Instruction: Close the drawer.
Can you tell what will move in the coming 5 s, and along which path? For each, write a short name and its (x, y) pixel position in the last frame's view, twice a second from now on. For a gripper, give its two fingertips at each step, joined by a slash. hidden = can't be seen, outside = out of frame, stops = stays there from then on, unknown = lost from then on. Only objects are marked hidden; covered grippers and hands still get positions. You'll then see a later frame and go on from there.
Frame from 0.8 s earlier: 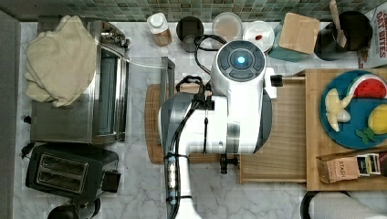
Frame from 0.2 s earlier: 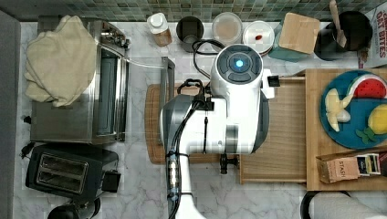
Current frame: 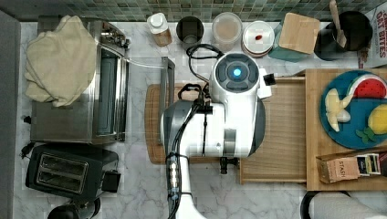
wooden drawer with black handle: (272, 129) (272, 129) (272, 129) (272, 129) (272, 129) (282, 129) (306, 129) (327, 129) (337, 129) stops
gripper: (226, 106)/(221, 103) (211, 120)/(206, 118) (200, 117)/(195, 116) (204, 128)/(199, 127) (208, 118)/(203, 118) (226, 115)/(221, 114) (251, 116)/(246, 117) (280, 116)/(275, 116) (286, 116)/(281, 117) stops

